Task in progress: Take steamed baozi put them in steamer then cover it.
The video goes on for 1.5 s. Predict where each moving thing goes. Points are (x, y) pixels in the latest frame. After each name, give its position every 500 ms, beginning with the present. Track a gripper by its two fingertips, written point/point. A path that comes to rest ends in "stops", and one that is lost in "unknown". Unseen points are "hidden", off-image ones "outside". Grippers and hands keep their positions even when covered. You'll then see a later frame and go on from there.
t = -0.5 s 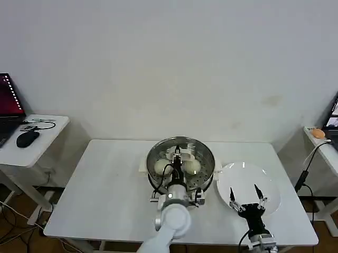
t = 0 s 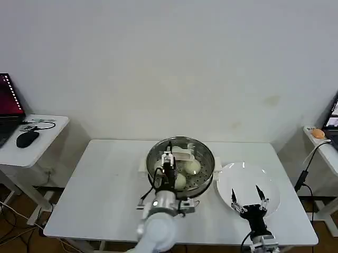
robot's left gripper: (175, 143)/(179, 157) (133, 146)/(150, 157) (89, 178)/(113, 180) (81, 200)/(105, 200)
robot's right gripper: (234, 186)/(255, 183) (235, 188)/(256, 185) (237, 197)/(257, 194) (233, 203)/(253, 199)

